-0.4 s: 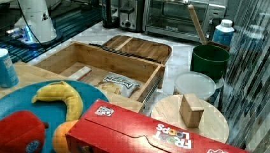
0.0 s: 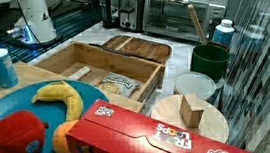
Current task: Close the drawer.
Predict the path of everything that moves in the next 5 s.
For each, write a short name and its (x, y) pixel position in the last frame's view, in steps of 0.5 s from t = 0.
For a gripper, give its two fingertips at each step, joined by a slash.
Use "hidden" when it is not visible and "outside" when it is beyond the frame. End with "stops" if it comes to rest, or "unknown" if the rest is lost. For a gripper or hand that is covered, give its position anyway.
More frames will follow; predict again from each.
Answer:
wooden drawer with black handle: (102, 76) (102, 76) (102, 76) (102, 76) (102, 76) (102, 76) (102, 76) (98, 80) (90, 86) (83, 93) (76, 99)
black robot gripper: outside outside outside (132, 22)/(140, 20) (132, 33)/(138, 31) (133, 43)/(135, 43) (128, 52)/(130, 52) (121, 59)/(123, 58) (115, 65)/(117, 64) (108, 71)/(111, 70) (99, 76)/(102, 76)

